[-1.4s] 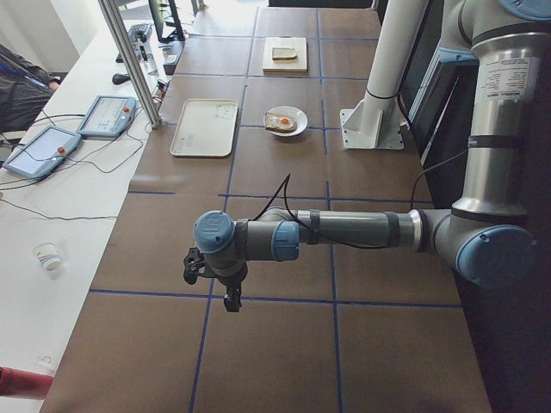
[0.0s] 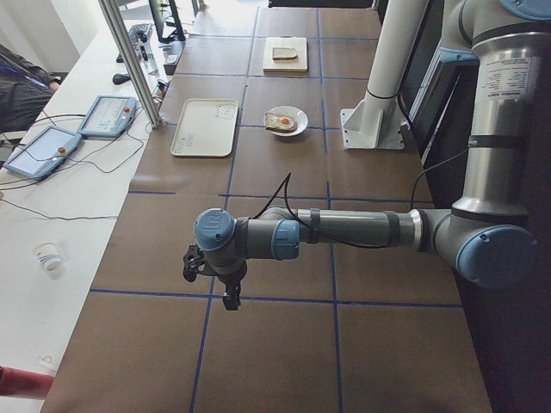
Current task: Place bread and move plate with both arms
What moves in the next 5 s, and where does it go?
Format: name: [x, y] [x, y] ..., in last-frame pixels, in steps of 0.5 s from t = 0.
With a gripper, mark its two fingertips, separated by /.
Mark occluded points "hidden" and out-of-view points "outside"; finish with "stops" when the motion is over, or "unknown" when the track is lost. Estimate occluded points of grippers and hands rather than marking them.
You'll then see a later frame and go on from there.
robot's right gripper: [270, 12]/[271, 7] [276, 30]/[278, 25] [281, 44]/[282, 38] [284, 51]/[284, 44] [285, 54]/[285, 48] [284, 55]/[284, 51] [285, 54]/[285, 52] [285, 52]/[285, 52] [285, 51]/[285, 51] [284, 49]/[284, 49] [282, 45]/[282, 45]

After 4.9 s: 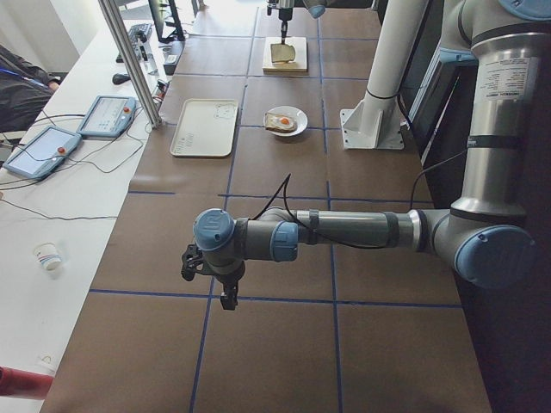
plain bread slice: [282, 53] [273, 49] [263, 44] [263, 55] [273, 82] [283, 108] [284, 114] [283, 118] stops
robot's left gripper: [235, 304]/[240, 273] [235, 304]/[240, 273] [236, 305]/[240, 274] [236, 306]/[241, 275] [237, 306]/[241, 275] [237, 307]/[241, 276] [237, 307]/[241, 276] [237, 306]/[241, 275] [237, 306]/[241, 275] [234, 303]/[238, 272] [218, 280]/[224, 251]
robot's right gripper: [283, 47]/[283, 47] [279, 38]/[279, 38] [268, 32]/[268, 32] [261, 42]/[261, 42] [270, 69]/[270, 69] [287, 98]/[287, 98] [290, 110]/[290, 109] [284, 108]/[284, 108] [281, 109]/[281, 109] [279, 106]/[280, 104] [266, 85]/[267, 79]

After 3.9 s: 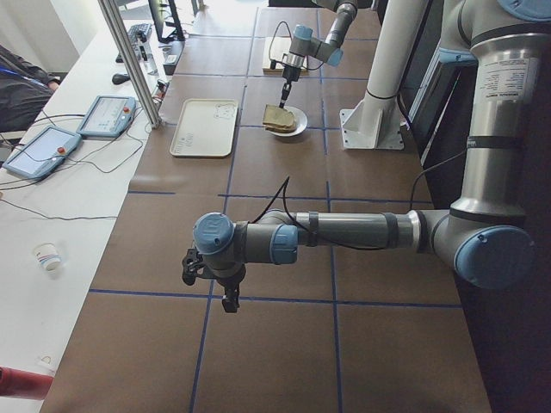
robot's left gripper: [237, 306]/[241, 275] [235, 305]/[239, 274] [220, 288]/[227, 259] [219, 240]/[221, 214] [231, 189]/[228, 165] [252, 158]/[248, 140] [268, 144]/[266, 133] [284, 141]/[282, 132] [291, 140]/[289, 132] stops
robot's right gripper: [281, 109]/[281, 109] [280, 108]/[281, 107] [269, 91]/[270, 86] [259, 64]/[259, 54] [258, 40]/[255, 30] [263, 28]/[261, 20] stops

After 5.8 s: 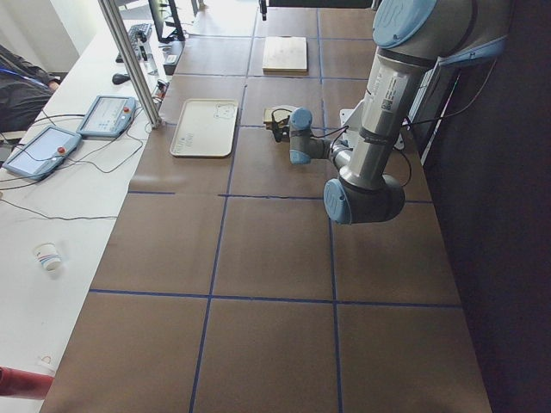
plain bread slice: [279, 116] [271, 110] [261, 105] [239, 107] [217, 109] [206, 112] [203, 116] [201, 121] stops
round white plate: [285, 120] [277, 114] [269, 108] [248, 109] [226, 111] [215, 114] [211, 119] [208, 123] stops
toast with fried egg: [280, 121] [272, 116] [263, 110] [242, 112] [221, 114] [210, 118] [207, 122] [204, 127] stops
robot's left gripper: [293, 136]/[292, 131] [289, 128]/[289, 125] [278, 115]/[277, 114] [256, 108]/[256, 107] [237, 114]/[237, 114] [224, 123]/[224, 123] [222, 126]/[220, 124] [222, 132]/[212, 119] [220, 141]/[209, 122] [217, 175]/[216, 155] [216, 236]/[224, 213]
robot's right gripper: [265, 24]/[263, 17] [264, 21]/[261, 14] [265, 17]/[262, 10] [266, 16]/[264, 9] [266, 16]/[263, 9] [265, 15]/[262, 9] [264, 15]/[261, 8] [262, 14]/[259, 7] [264, 15]/[261, 8] [267, 13]/[266, 7] [277, 10]/[276, 4]

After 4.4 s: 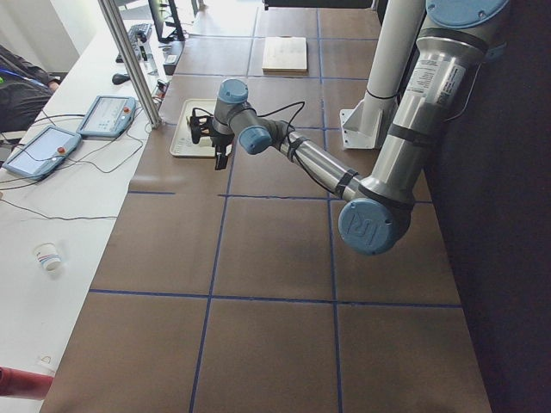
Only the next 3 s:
robot's left gripper: [218, 170]/[215, 149] [215, 229]/[223, 207] [223, 277]/[233, 250] [244, 307]/[251, 275] [254, 316]/[261, 284] stops
robot's right gripper: [267, 14]/[265, 7] [275, 10]/[275, 4] [281, 11]/[280, 5] stops

